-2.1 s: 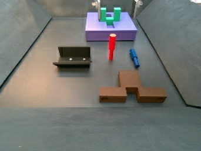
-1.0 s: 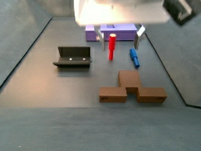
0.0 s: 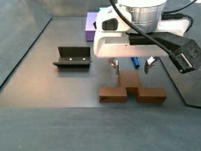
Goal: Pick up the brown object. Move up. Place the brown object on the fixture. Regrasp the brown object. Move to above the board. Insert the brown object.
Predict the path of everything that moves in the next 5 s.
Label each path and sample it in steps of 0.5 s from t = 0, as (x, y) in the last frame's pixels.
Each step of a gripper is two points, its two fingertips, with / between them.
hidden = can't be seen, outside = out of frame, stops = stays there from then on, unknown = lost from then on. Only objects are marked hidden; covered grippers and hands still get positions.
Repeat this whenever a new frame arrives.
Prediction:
brown T-shaped block: (132, 88) (132, 88) (132, 88) (132, 88) (132, 88) (133, 88) (133, 89) (134, 88) (136, 85) (134, 73) (116, 59)
gripper: (116, 72)/(144, 72) (115, 70)/(141, 71) (115, 76)/(140, 77) (115, 77)/(140, 78) (116, 78)/(141, 79) (123, 78)/(134, 79) (122, 79)/(134, 79) (125, 81)/(137, 81) (127, 73)/(139, 73) (122, 60)/(135, 61) (109, 45)/(123, 47)

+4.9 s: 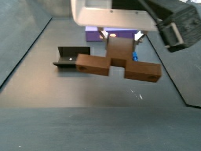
brown T-shaped block: (119, 61) (106, 49) (94, 37) (86, 29) (82, 34) (76, 42) (72, 47) (68, 51) stops
gripper: (111, 48)/(125, 49) (101, 39)/(114, 41) (91, 28)/(103, 29) (84, 16)/(96, 17) (78, 22)/(90, 22) (73, 29)/(85, 30) (68, 30)/(78, 30) (64, 41)/(74, 41) (63, 41)/(73, 40) (57, 40)/(79, 40) (49, 21)/(74, 23)

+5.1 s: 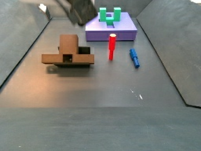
gripper: (48, 18)/(74, 20) (38, 15)/(64, 19) (27, 14)/(55, 19) (21, 11)/(51, 17) (21, 13)/(50, 18) (32, 19)/(59, 19) (43, 27)/(68, 25) (49, 30)/(73, 27) (53, 33)/(76, 31) (53, 34)/(77, 32) (52, 38)/(75, 36)

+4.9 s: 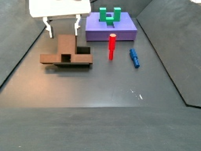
brown T-shaped block: (66, 52) (66, 52) (66, 52) (66, 52) (67, 51) (65, 51) (66, 50) (62, 34) (56, 11) hidden hidden
gripper: (52, 37)/(75, 36) (53, 39)/(76, 37) (54, 40)/(77, 39) (56, 44)/(78, 42) (62, 43)/(72, 42) (59, 42)/(69, 41) (60, 42)/(70, 41) (57, 35)/(68, 35) outside outside outside

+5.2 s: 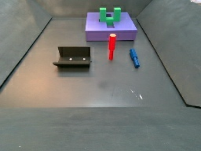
brown T-shaped block: hidden hidden hidden hidden hidden hidden (115, 1) (113, 3) (111, 5) (111, 10) (111, 14)
gripper: outside outside outside outside outside outside outside outside outside outside (109, 2)/(109, 4)

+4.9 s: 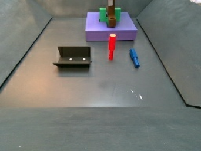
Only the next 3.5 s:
brown T-shaped block: (111, 14) (111, 14) (110, 15) (110, 15) (110, 15) (110, 15) (110, 16) (110, 17)
gripper: (108, 1)/(109, 3) (108, 3)/(109, 6) (107, 3)/(108, 6) (107, 3)/(107, 6) (108, 3)/(109, 6) (106, 4)/(106, 7) (106, 5)/(106, 8) (107, 7)/(107, 10)

